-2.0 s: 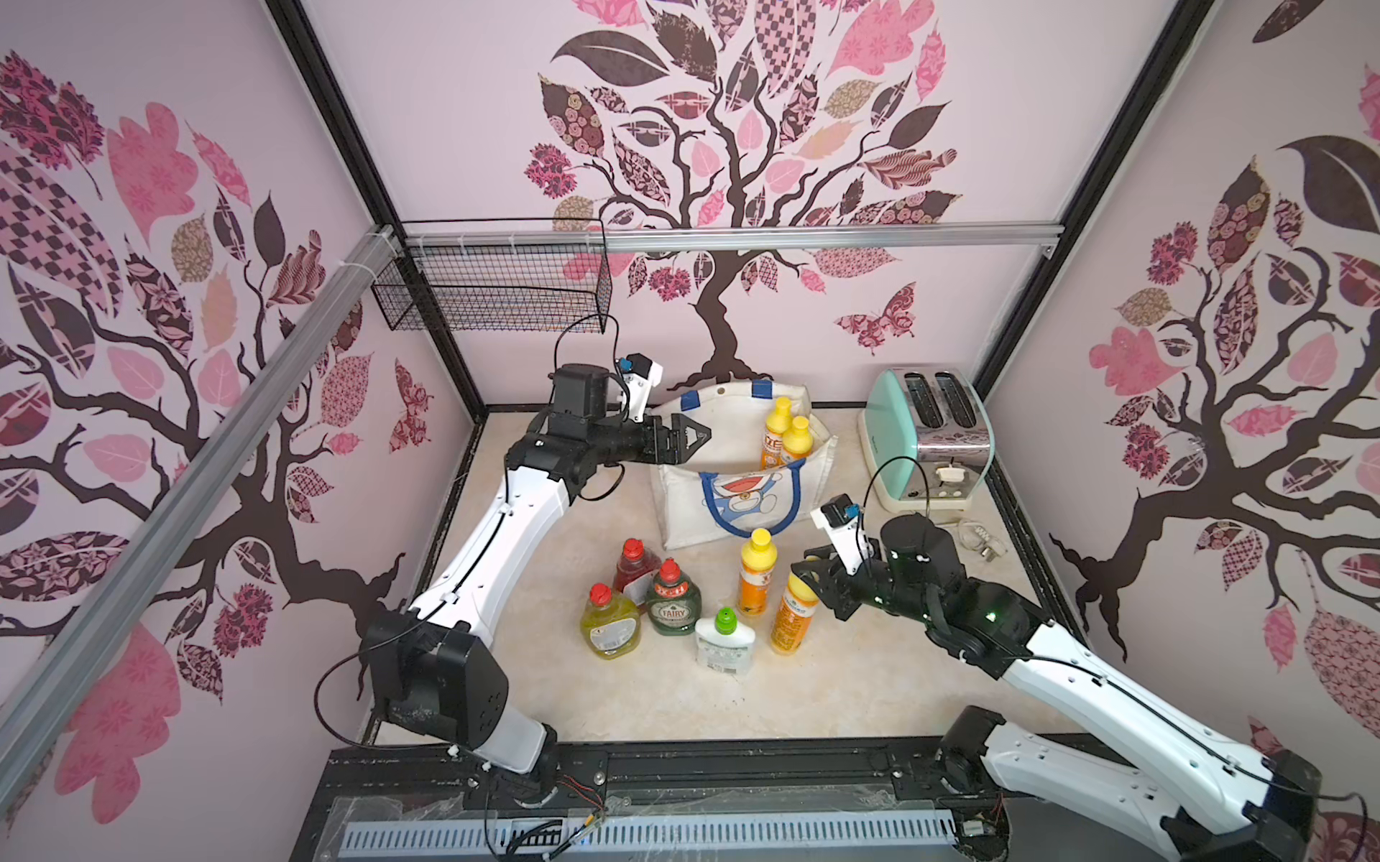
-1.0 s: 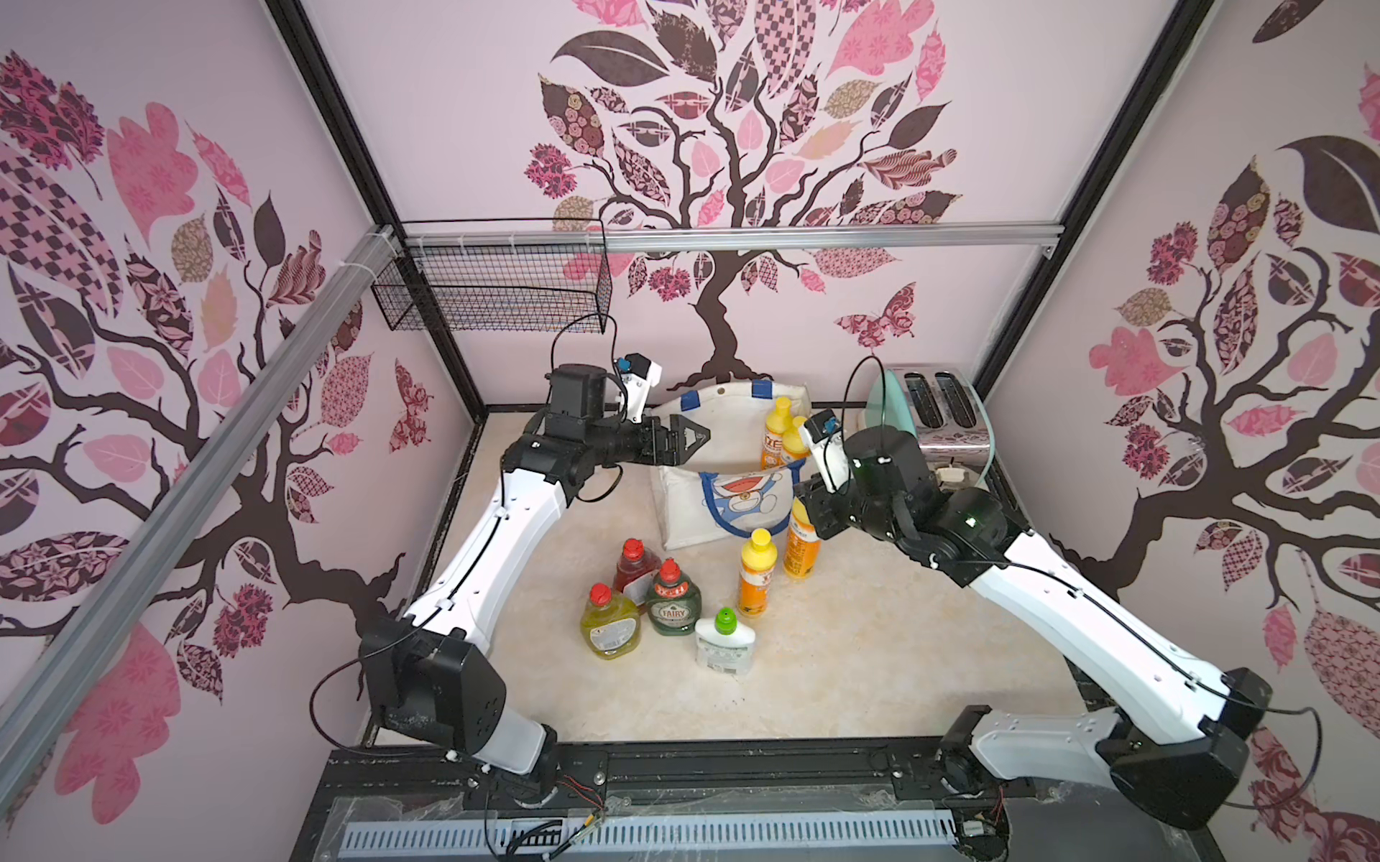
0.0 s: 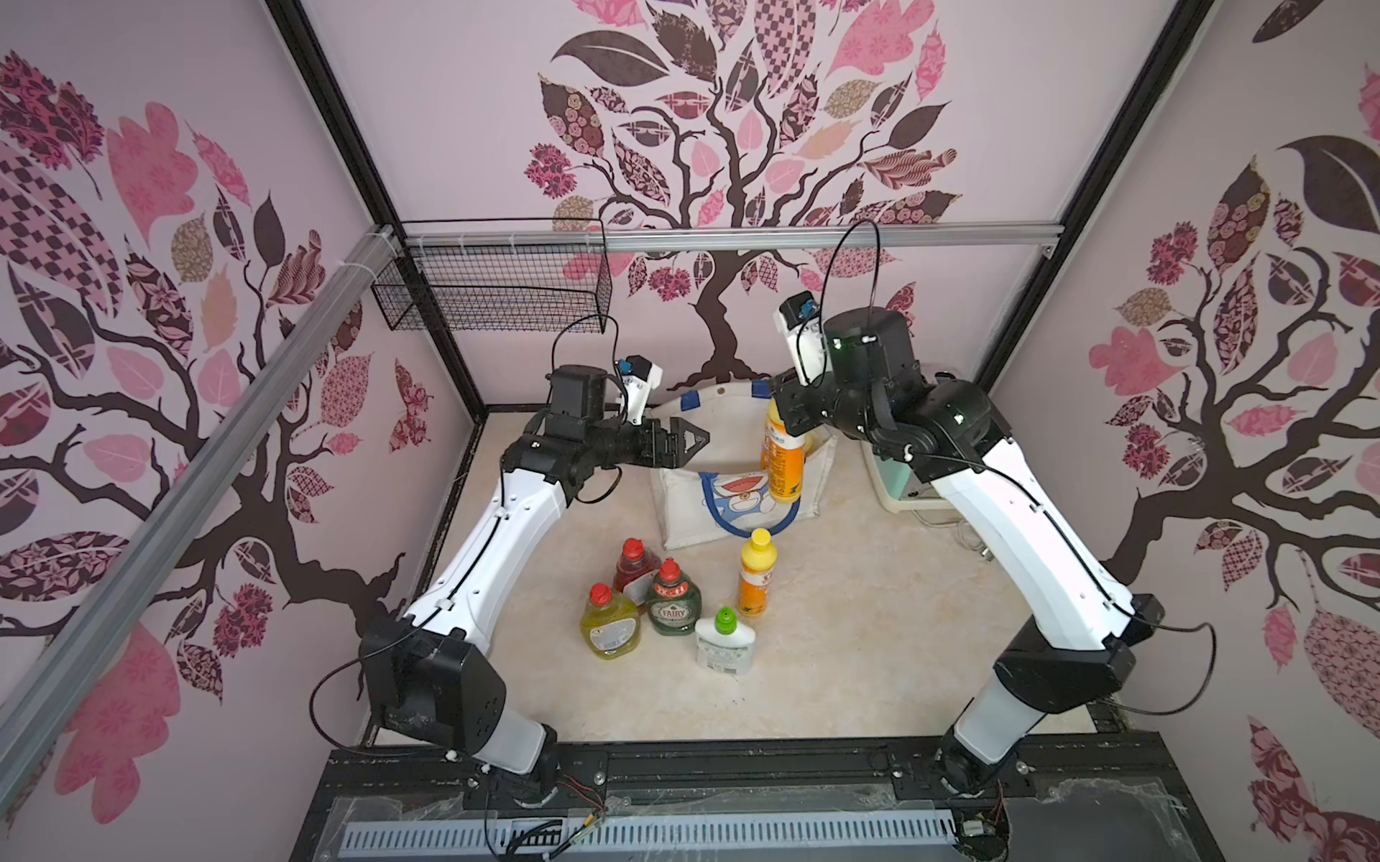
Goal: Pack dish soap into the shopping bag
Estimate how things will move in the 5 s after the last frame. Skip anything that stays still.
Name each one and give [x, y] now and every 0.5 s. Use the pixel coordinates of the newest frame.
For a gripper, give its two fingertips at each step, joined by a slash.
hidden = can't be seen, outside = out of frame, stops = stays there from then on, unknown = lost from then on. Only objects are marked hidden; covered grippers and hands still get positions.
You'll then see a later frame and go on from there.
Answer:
orange dish soap bottle with yellow cap: [787, 459] [778, 427] [772, 399] [748, 403] [741, 413] [744, 423] [747, 433] [748, 441] stops
robot's right gripper: [770, 383]/[788, 375] [762, 347]/[780, 339] [767, 322]/[785, 316] [735, 337]/[751, 330] [723, 351]/[738, 344] [728, 370]/[742, 363] [734, 379]/[748, 374] [738, 391]/[752, 386] [739, 397]/[752, 392] [741, 394]/[760, 387] [741, 388]/[769, 378]

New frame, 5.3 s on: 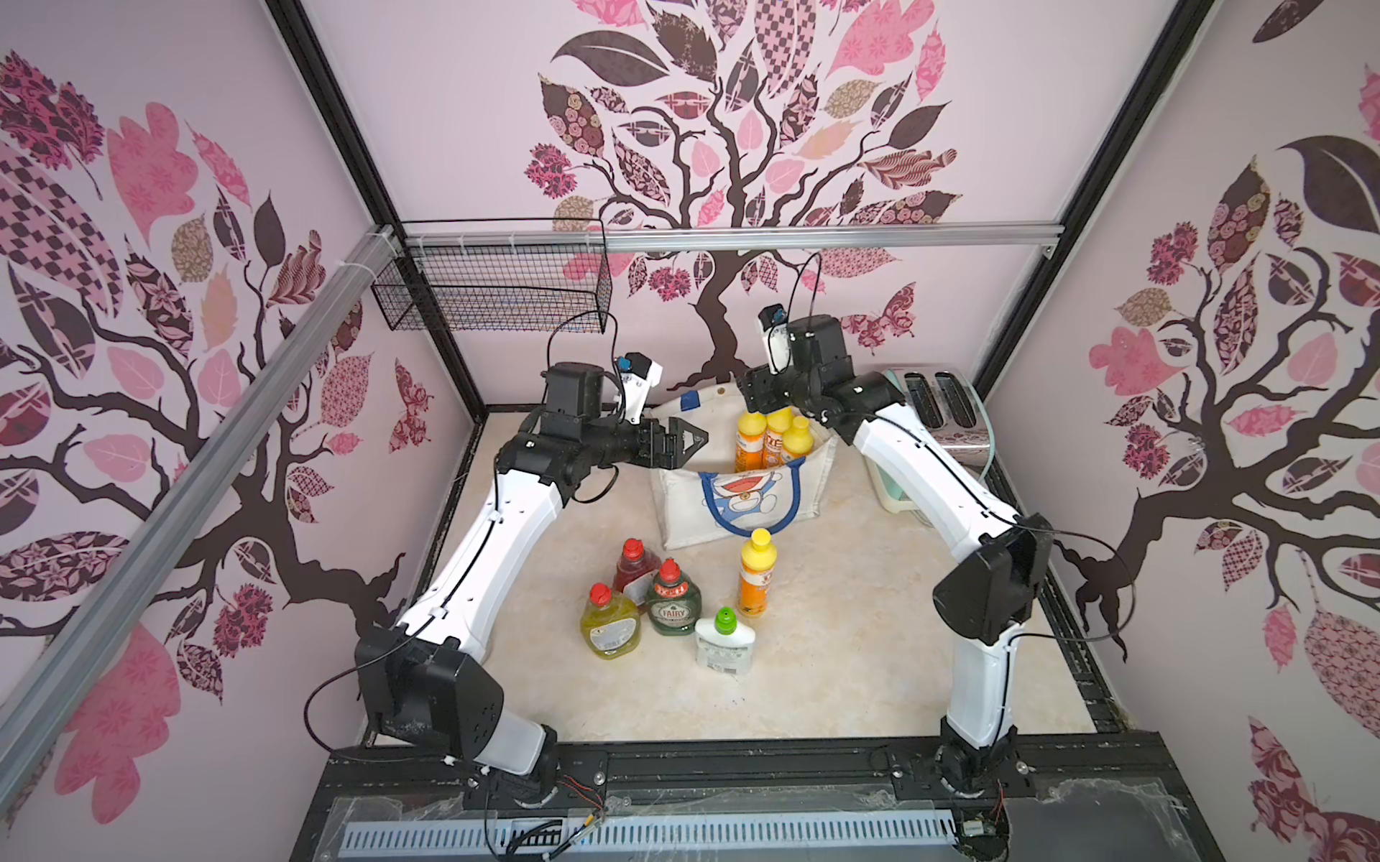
orange dish soap bottle with yellow cap: [755, 573] [755, 573] [755, 573] [755, 573] [755, 573] [755, 573] [755, 573] [756, 581] [771, 573] [778, 543] [781, 507]
robot's right gripper: [739, 382]/[775, 369] [736, 453]/[785, 425] [748, 535]/[787, 496] [735, 549]/[770, 513] [733, 544]/[764, 516] [732, 540]/[757, 518] [736, 539]/[753, 524] [741, 531]/[750, 524] [754, 523]/[764, 516] [762, 487]/[773, 479] [761, 447]/[773, 440]

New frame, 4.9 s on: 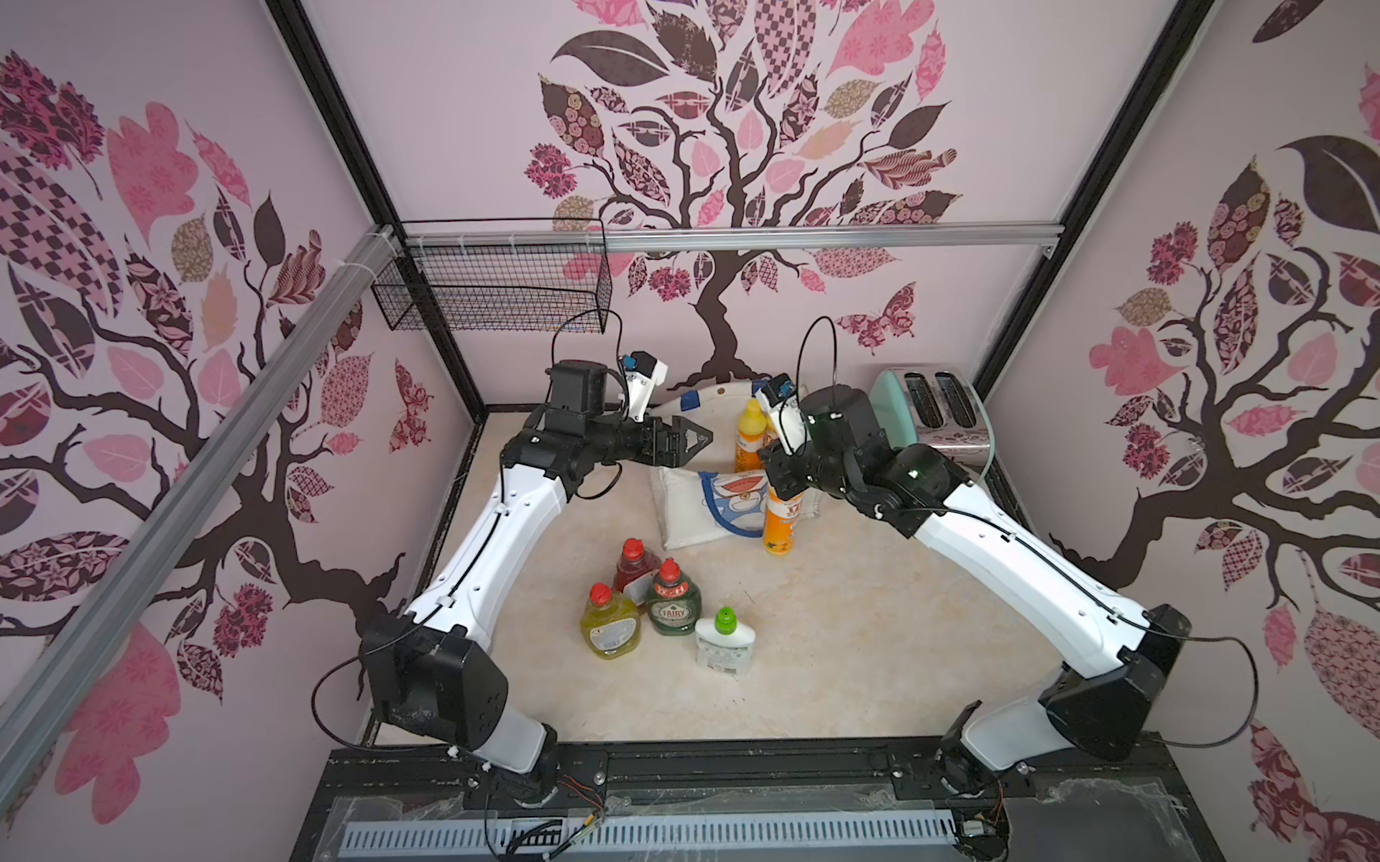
orange dish soap bottle with yellow cap: [781, 513] [785, 472] [783, 446] [782, 421] [775, 413] [766, 419] [763, 438] [768, 448] [770, 454] stops
robot's right gripper: [760, 453]/[773, 445] [764, 402]/[777, 396] [760, 370]/[773, 363] [763, 322]/[778, 316] [747, 336]/[761, 331] [743, 340]/[756, 335] [741, 382]/[753, 377] [752, 396]/[764, 391] [757, 409]/[768, 405] stops

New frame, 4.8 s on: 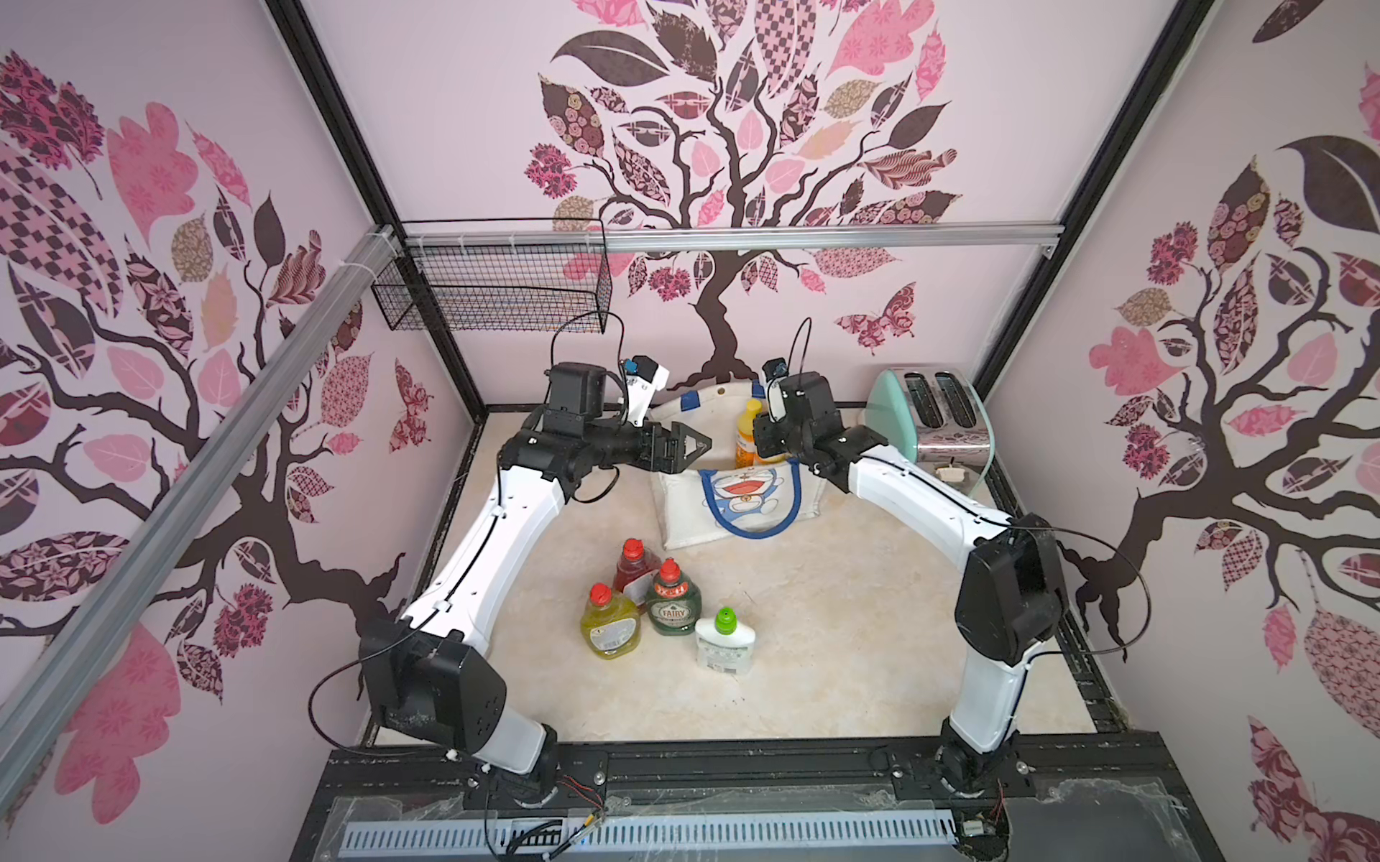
robot's left gripper: [670, 435]/[709, 444] [671, 432]/[710, 441] [670, 432]/[709, 440] [642, 426]/[684, 430] [628, 425]/[670, 427] stops
robot's right gripper: [756, 422]/[769, 418] [750, 419]/[773, 413] [746, 417]/[784, 405] [733, 433]/[778, 408] [694, 560]/[717, 517] [673, 596]/[691, 553] [665, 595]/[681, 557] [659, 594]/[673, 559] stops

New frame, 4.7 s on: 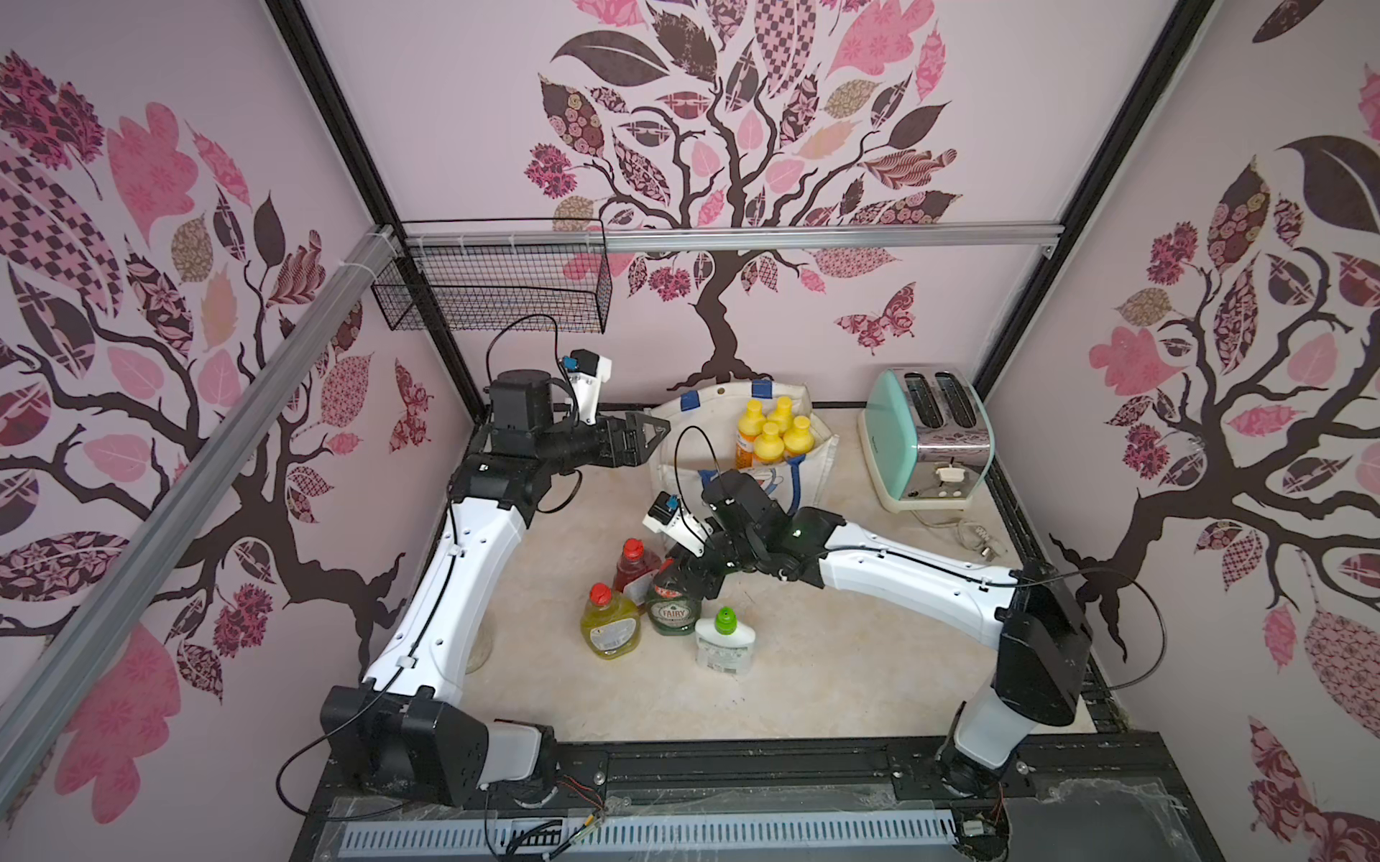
dark green dish soap bottle with red cap: [673, 601] [682, 595] [692, 588] [701, 568] [709, 519] [712, 478] [714, 449] [724, 412] [709, 397] [687, 422] [681, 440]
robot's right gripper: [656, 585]/[667, 561] [658, 577]/[667, 560] [669, 573]/[678, 557] [690, 552]/[701, 537] [701, 502]/[715, 489] [697, 436]/[714, 423] [698, 403]/[715, 391] [717, 364]/[735, 353] [688, 357]/[705, 345] [664, 378]/[680, 367] [662, 398]/[677, 388]

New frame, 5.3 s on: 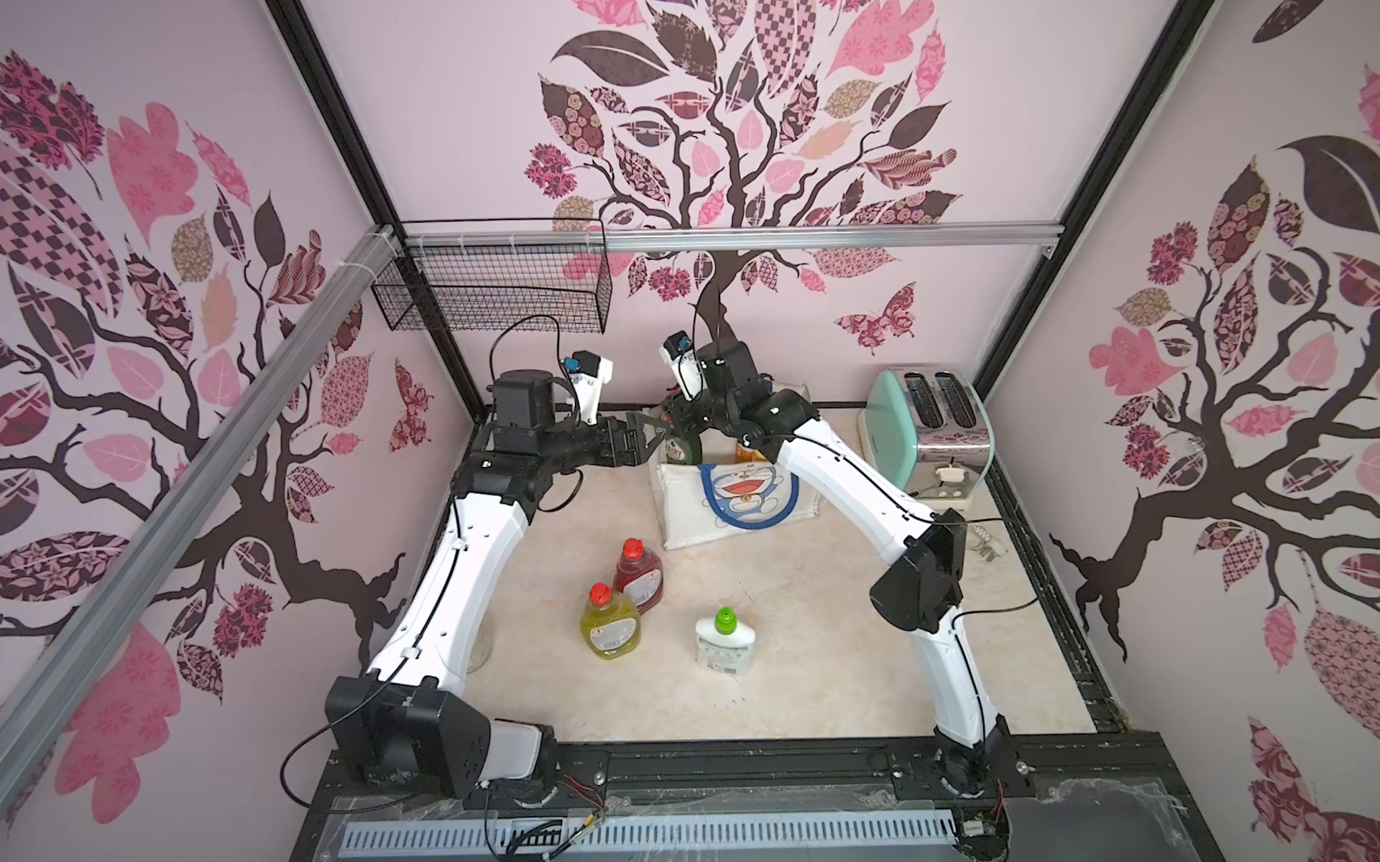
dark green dish soap bottle with red cap: [679, 448] [679, 459] [679, 461] hidden hidden hidden [684, 478] stops
robot's left gripper: [627, 426]/[669, 428] [627, 426]/[669, 428] [627, 426]/[669, 428] [627, 426]/[669, 428] [627, 426]/[669, 428] [625, 426]/[668, 427] [623, 426]/[666, 426] [609, 423]/[655, 423] [569, 429]/[611, 418] stops
robot's right gripper: [661, 405]/[676, 396] [659, 420]/[673, 412] [658, 423]/[672, 415] [653, 433]/[666, 426] [653, 439]/[666, 432] [644, 427]/[668, 413] [647, 410]/[679, 389] [675, 450]/[707, 425] [654, 542]/[669, 506] [639, 565]/[652, 529] [629, 572]/[641, 538]

